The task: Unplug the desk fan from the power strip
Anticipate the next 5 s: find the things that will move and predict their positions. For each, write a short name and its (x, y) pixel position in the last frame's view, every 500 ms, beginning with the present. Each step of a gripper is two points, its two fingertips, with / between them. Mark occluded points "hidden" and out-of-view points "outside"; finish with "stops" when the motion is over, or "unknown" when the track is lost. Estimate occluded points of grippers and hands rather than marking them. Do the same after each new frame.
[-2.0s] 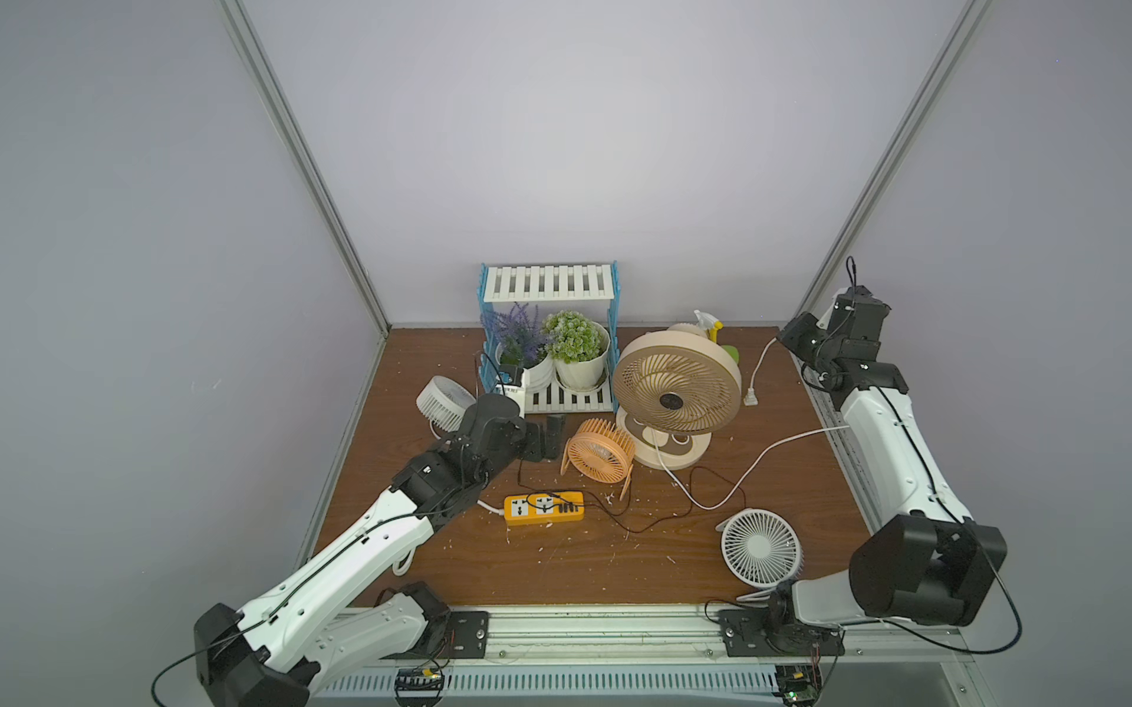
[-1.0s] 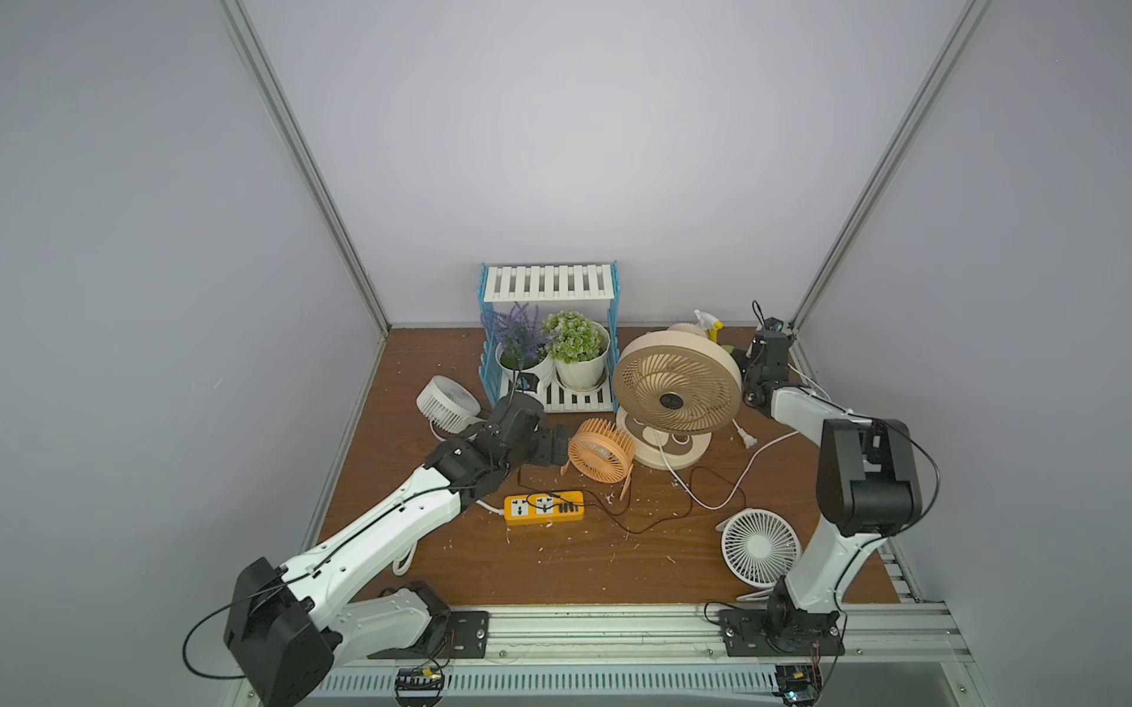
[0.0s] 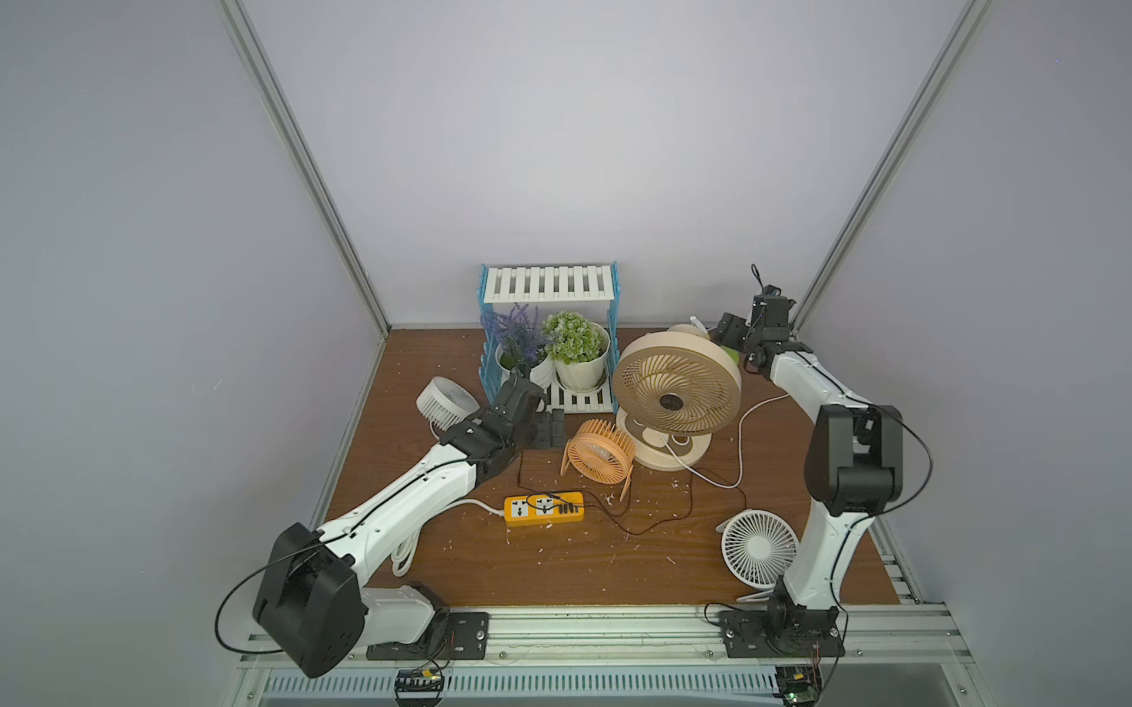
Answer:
robot's left gripper: (516, 419)/(560, 419) (499, 441)/(543, 435) (490, 466)/(533, 453) (484, 480)/(525, 461) (462, 521)/(488, 496) (497, 533)/(518, 509) (510, 530)/(526, 508) stops
robot's right gripper: (725, 321)/(757, 334) (744, 404)/(776, 424) (770, 424)/(796, 441) (688, 468)/(715, 465) (578, 494)/(594, 482) (546, 509)/(556, 498) (536, 517)/(546, 503) (536, 512)/(545, 500) (539, 509)/(545, 500) (542, 503)/(542, 503) (543, 498)/(543, 498)

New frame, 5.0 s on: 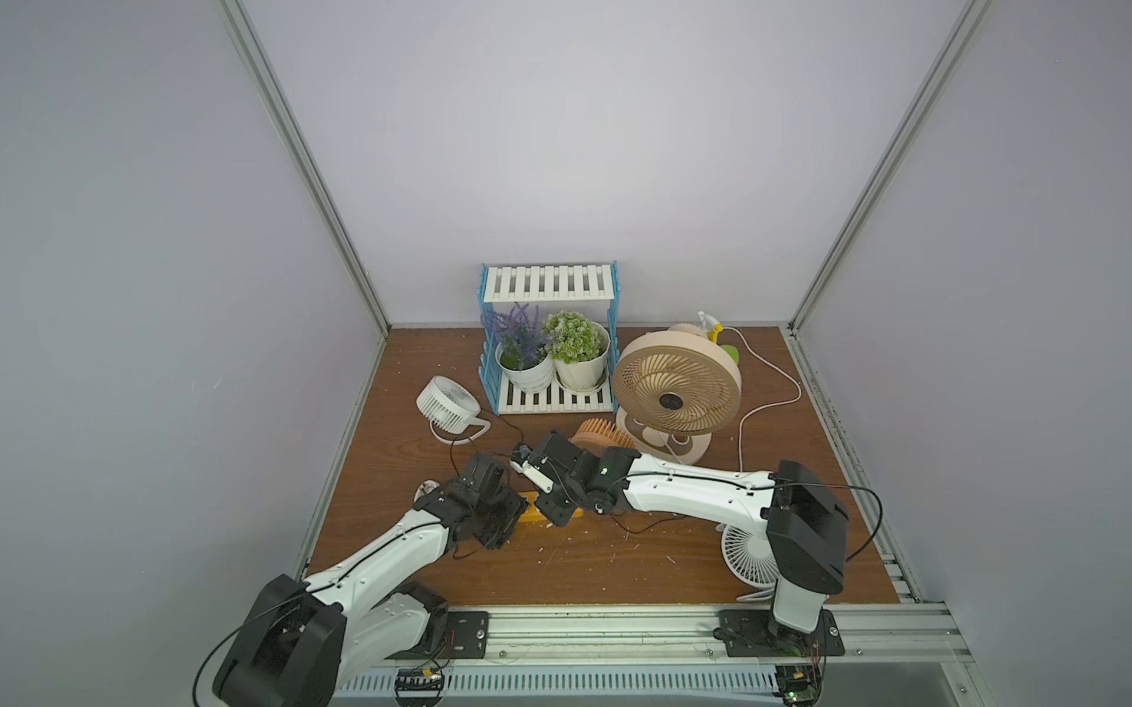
robot's right gripper: (543, 498)/(543, 498) (544, 488)/(544, 488) (533, 469)/(533, 469) (531, 470)/(531, 470) (530, 471)/(530, 471) (530, 473)/(533, 468) (538, 481)/(551, 466) (549, 486)/(563, 476) (571, 476)/(584, 468) (570, 486)/(580, 478) (570, 491)/(577, 485)

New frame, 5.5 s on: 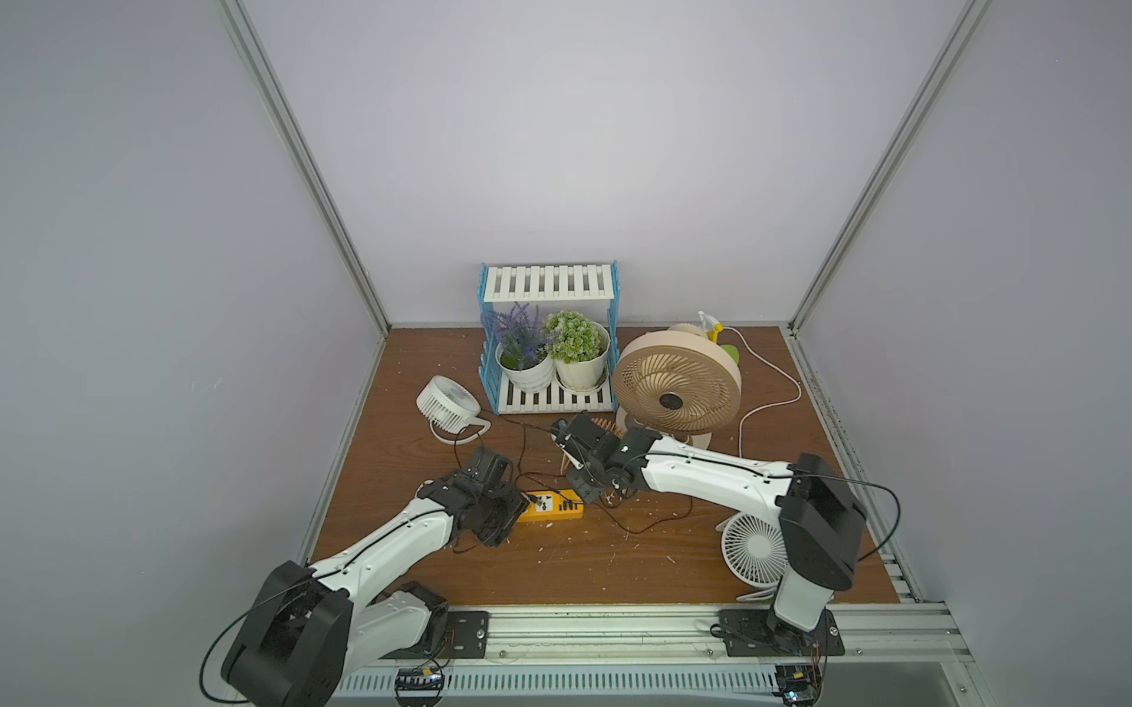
orange fan's black cable: (610, 498) (625, 467) (645, 455) (658, 477) (663, 513) stops
robot's right gripper: (583, 475)/(583, 475) (658, 451)/(658, 451) (708, 444)/(708, 444) (653, 440)/(663, 437) (620, 438)/(645, 426) (556, 495)/(571, 482) (546, 495)/(557, 486) (552, 495)/(558, 489) (563, 488)/(564, 488) (570, 484)/(570, 484) (565, 473)/(565, 473)

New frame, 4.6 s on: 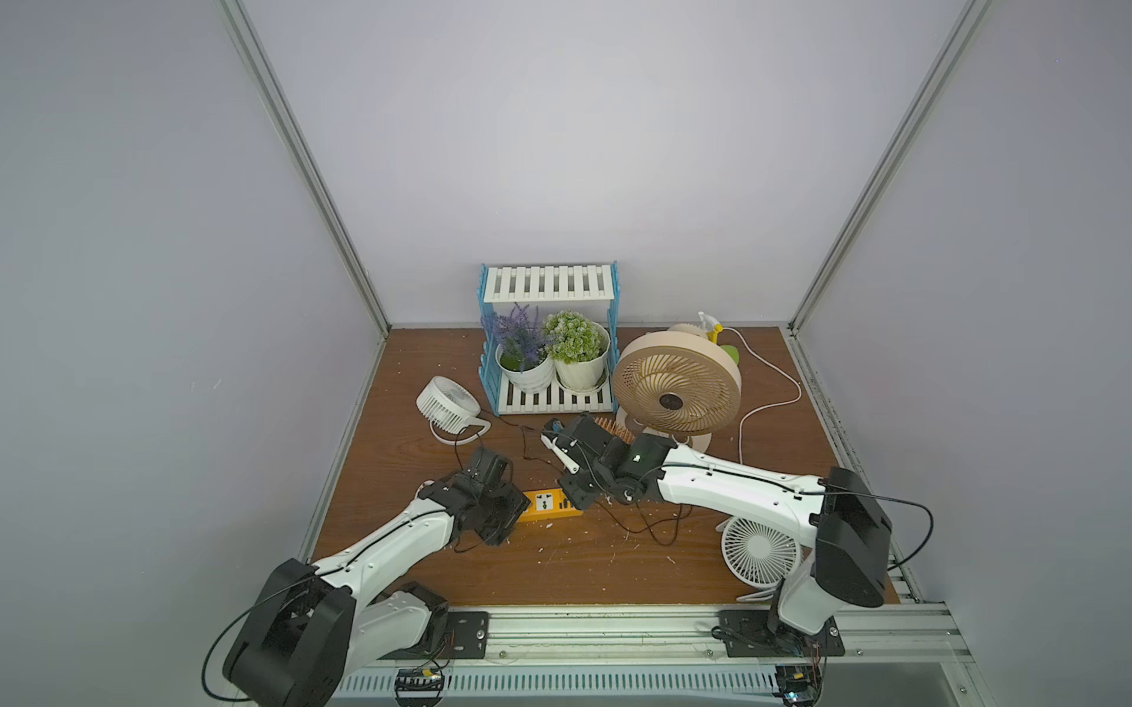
white fan's black cable: (525, 449) (524, 444) (506, 431) (491, 430) (481, 439) stops
robot's left gripper: (513, 529)/(529, 507) (513, 529)/(529, 507) (498, 532)/(517, 509) (445, 517)/(467, 490) (439, 524)/(463, 494) (448, 528)/(475, 497) (497, 524)/(522, 493) (512, 527)/(540, 495) (517, 526)/(541, 497) stops
robot's right gripper: (568, 480)/(568, 479) (561, 470)/(561, 470) (531, 448)/(531, 448) (490, 429)/(490, 429) (454, 432)/(468, 420) (515, 447)/(529, 434) (565, 493)/(584, 479) (573, 507)/(597, 490) (568, 508)/(587, 495) (572, 504)/(575, 502) (573, 501)/(573, 501)

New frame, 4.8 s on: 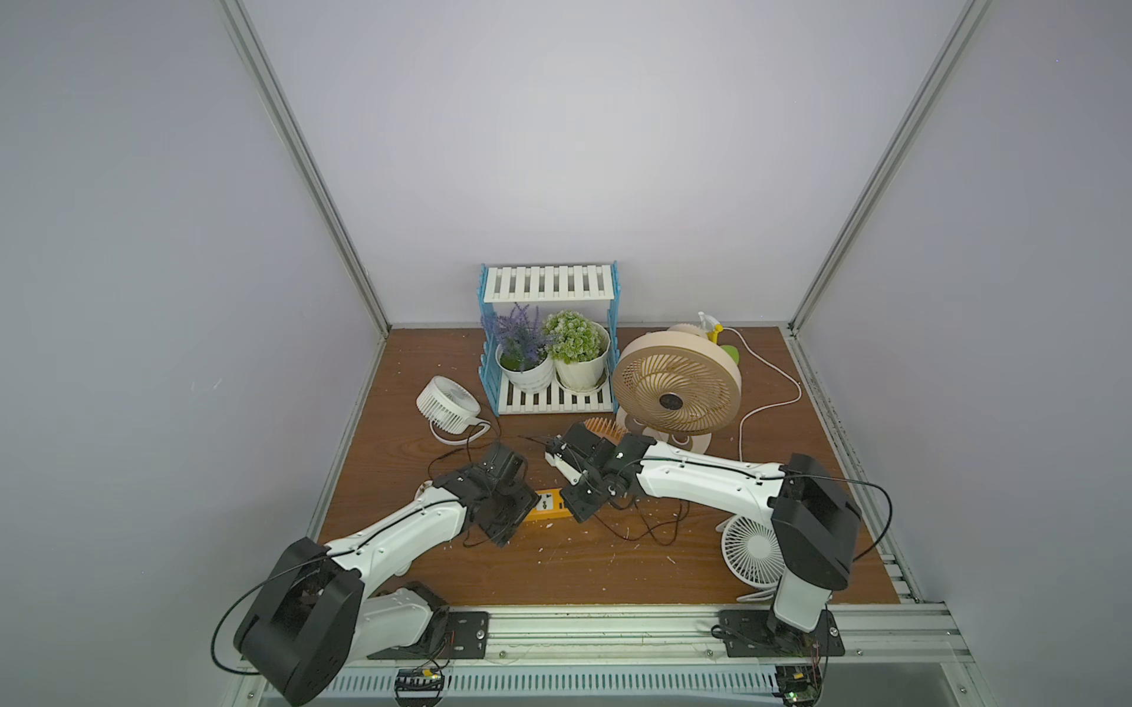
long black USB cable: (651, 523) (651, 518) (654, 522) (662, 528) (672, 535) stops
robot's left gripper: (515, 529)/(536, 504) (516, 531)/(537, 506) (516, 531)/(538, 506) (515, 531)/(537, 506) (515, 531)/(537, 505) (509, 533)/(532, 506) (498, 518)/(525, 490) (471, 480)/(505, 450) (419, 458)/(456, 428) (407, 452)/(448, 428) (407, 448)/(451, 434)
robot's right gripper: (573, 503)/(573, 502) (572, 498)/(572, 498) (572, 494)/(572, 494) (614, 523)/(615, 522) (617, 532)/(617, 532) (606, 519)/(619, 509) (694, 448)/(708, 447) (770, 437)/(792, 445) (759, 430)/(793, 441) (735, 415)/(768, 419) (727, 413)/(764, 414)

